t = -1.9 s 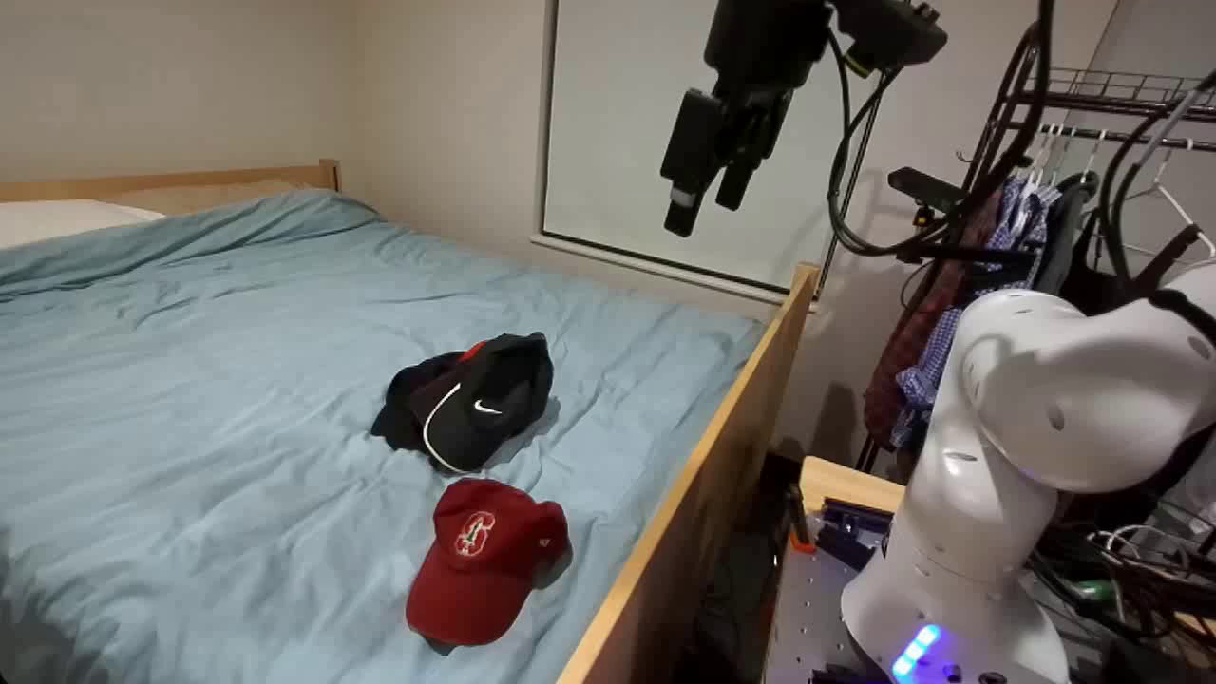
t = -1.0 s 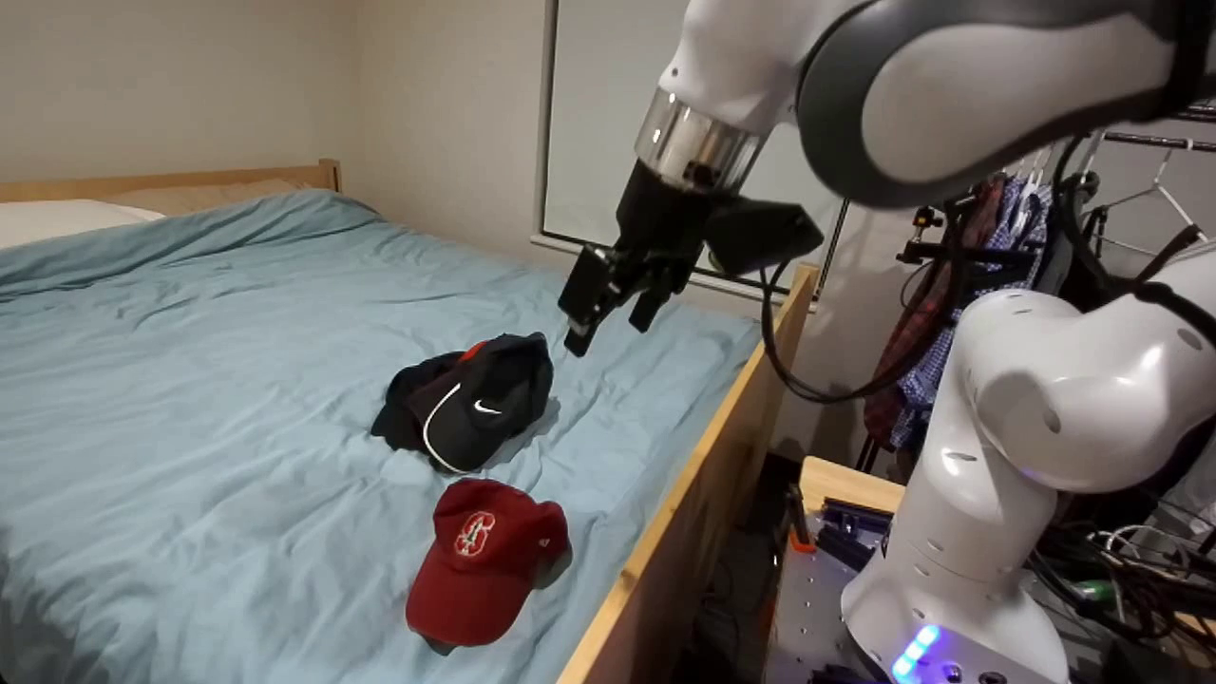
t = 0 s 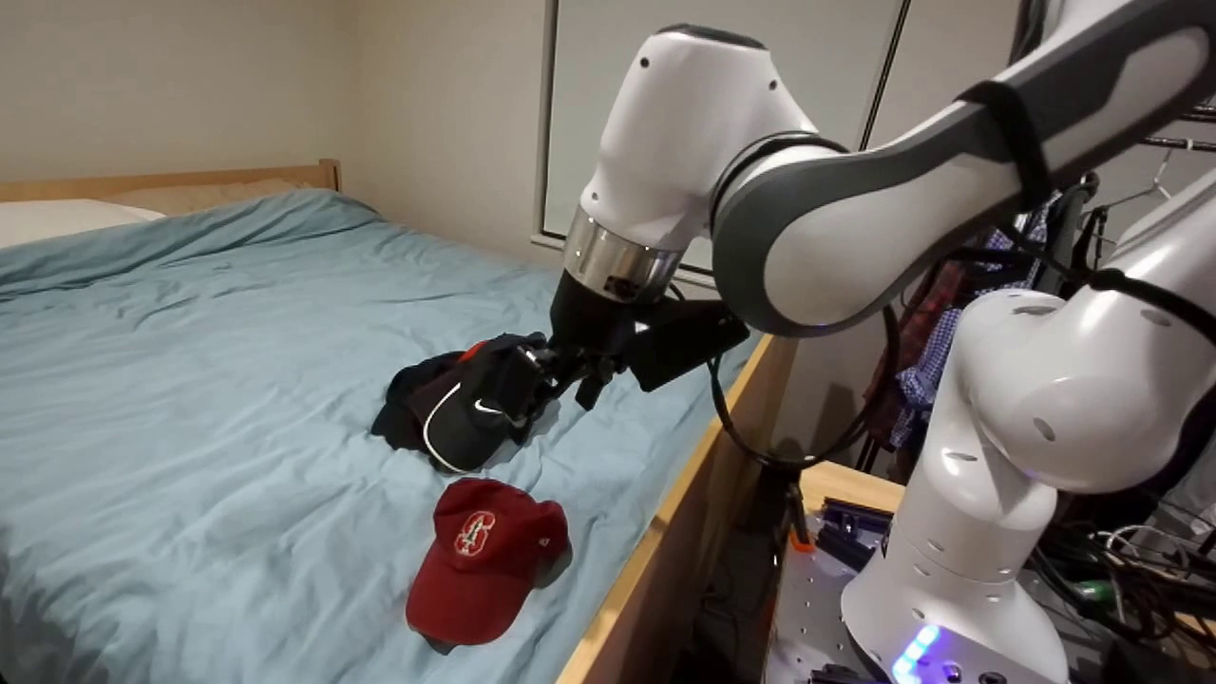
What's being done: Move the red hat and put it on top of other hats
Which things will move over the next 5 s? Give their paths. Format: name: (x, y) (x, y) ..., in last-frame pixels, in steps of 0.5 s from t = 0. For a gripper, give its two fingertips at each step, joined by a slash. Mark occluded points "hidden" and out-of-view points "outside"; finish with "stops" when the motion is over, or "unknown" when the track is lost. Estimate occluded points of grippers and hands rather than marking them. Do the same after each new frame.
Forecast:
red baseball cap: (483, 559) (483, 559) (483, 559) (483, 559) (483, 561) (483, 563) (480, 548) (469, 488) (457, 428) (465, 383) (477, 341)
gripper: (581, 405)/(518, 435) (563, 454)/(502, 487) (523, 464)/(468, 503) (535, 468)/(484, 506) (517, 496)/(470, 538) (493, 512)/(447, 556) (484, 526)/(456, 554) (468, 497)/(462, 502) (441, 394)/(435, 396) (435, 316)/(429, 317) (472, 308)/(467, 309)

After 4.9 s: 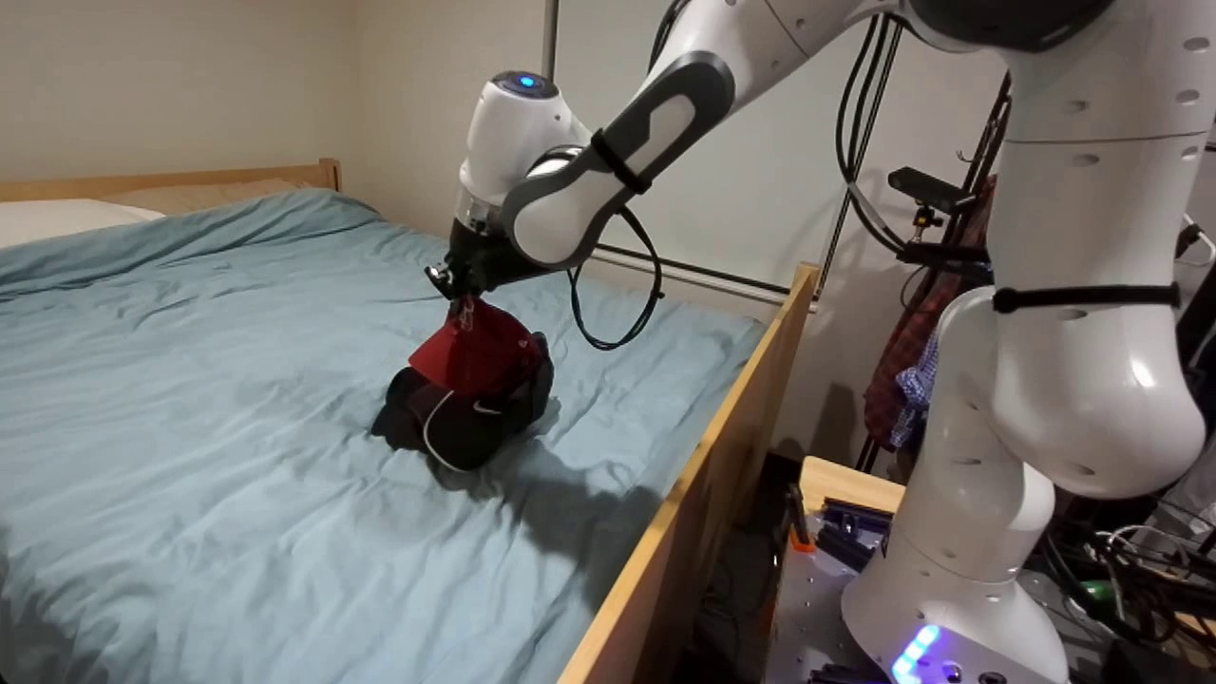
red baseball cap: (473, 352) (487, 314) (504, 317) (508, 376) (493, 393) (492, 366) (509, 325) (507, 346) (494, 357) (489, 380) (504, 426)
gripper: (461, 308)/(457, 310) (477, 266)/(473, 268) (489, 265)/(484, 267) (497, 344)/(492, 346) (480, 369)/(476, 370) (481, 286)/(476, 286) (499, 255)/(494, 257) (490, 322)/(486, 324) (476, 322)/(473, 324) (455, 334)/(448, 338) (455, 331)/(424, 345)

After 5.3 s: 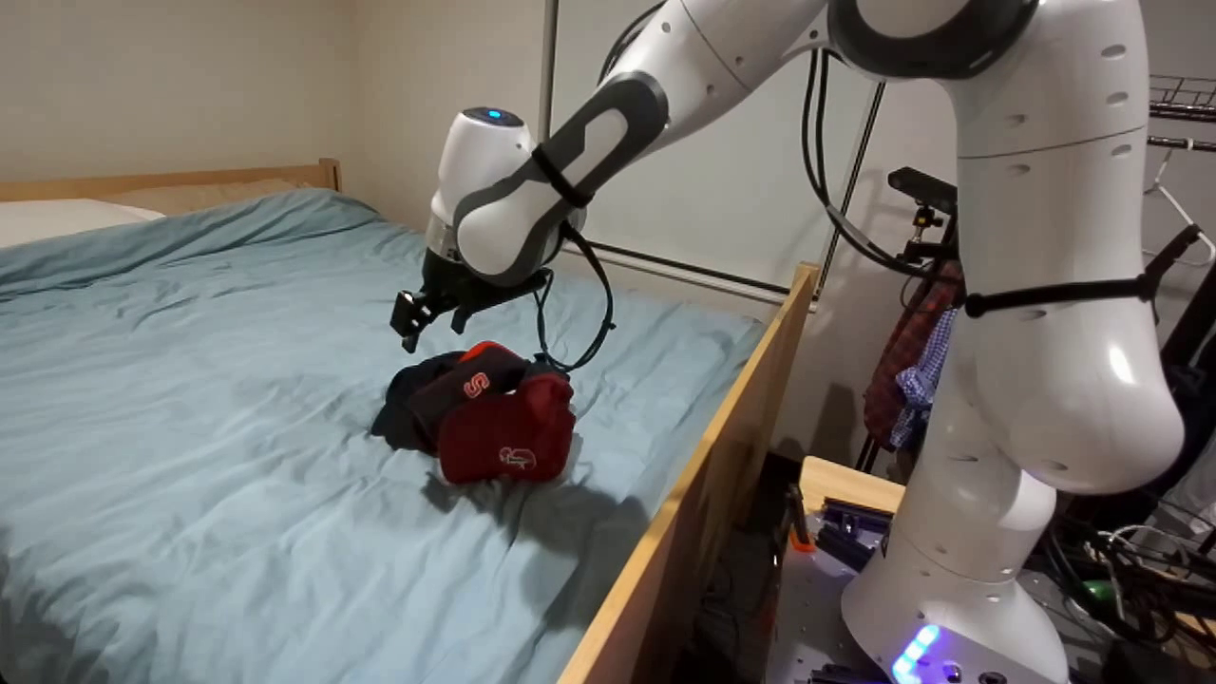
gripper: (455, 331)/(411, 348) (469, 363)/(415, 378) (493, 400)/(431, 403) (486, 434)/(423, 421) (475, 446)/(411, 428) (474, 427)/(409, 420) (487, 393)/(425, 396) (493, 406)/(432, 410) (518, 404)/(465, 410) (496, 413)/(443, 419) (494, 415)/(442, 420)

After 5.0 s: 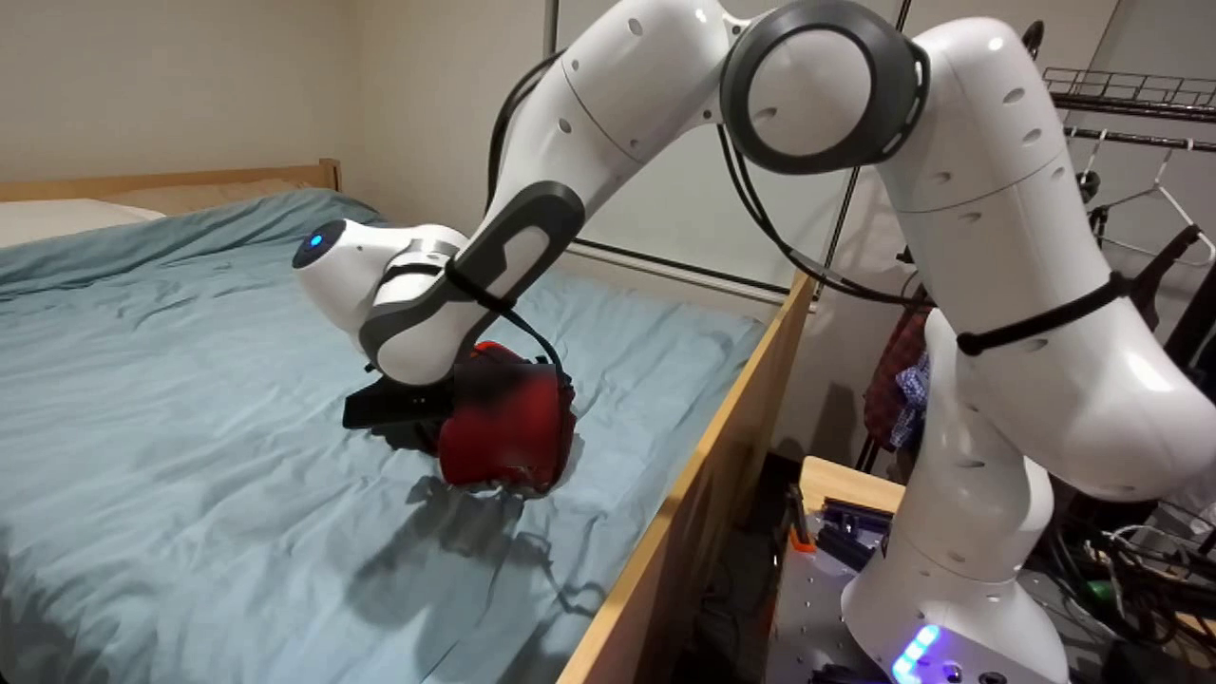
red baseball cap: (505, 429) (505, 429) (505, 418) (511, 363) (516, 308) (509, 308) (500, 317) (491, 327) (487, 335) (478, 339) (469, 344)
black Nike cap: (513, 424) (513, 423) (513, 412) (511, 390) (509, 368) stops
gripper: (494, 415)/(442, 420) (497, 418)/(458, 422) (488, 399)/(473, 402) (517, 298)/(513, 300) (509, 246)/(505, 248) (512, 261)/(509, 264) (468, 264)/(465, 268) (433, 282)/(432, 286) (424, 274)/(419, 296) (422, 277)/(408, 324) (436, 306)/(405, 349)

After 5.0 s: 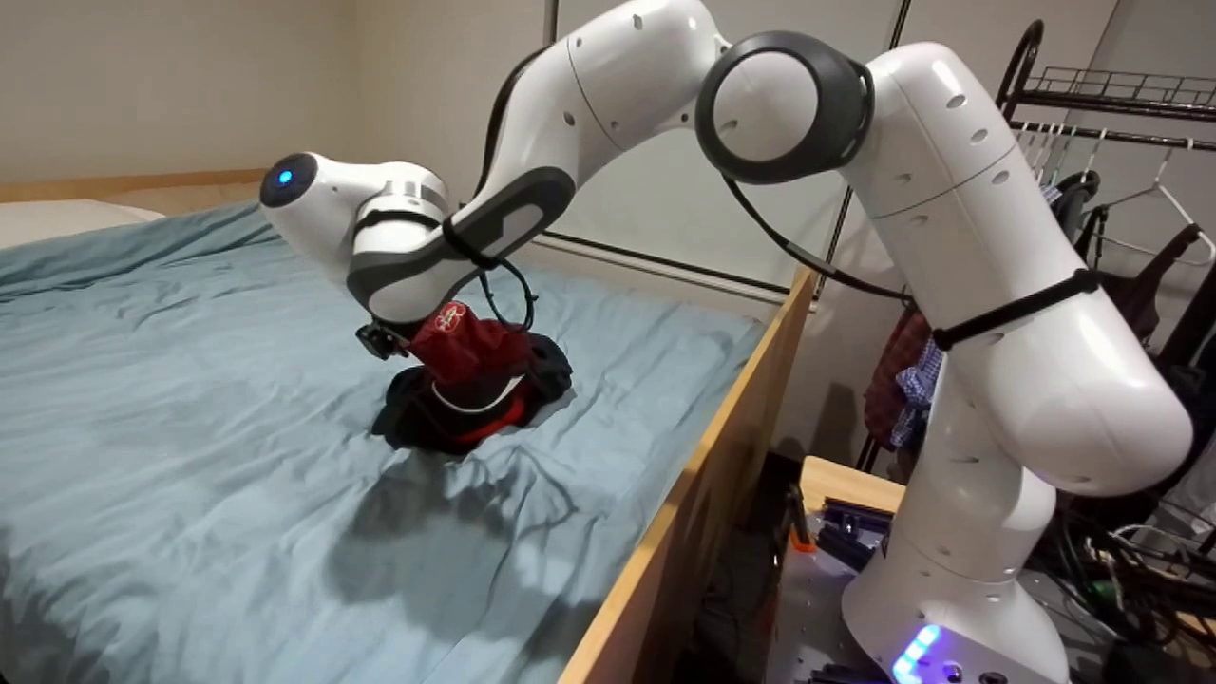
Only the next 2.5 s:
red baseball cap: (469, 344) (456, 362) (442, 380) (433, 391) stops
gripper: (436, 306)/(405, 349) (447, 341)/(402, 374) (429, 354)/(364, 368) (437, 277)/(367, 264) (450, 272)/(382, 261) (466, 288)/(404, 292)

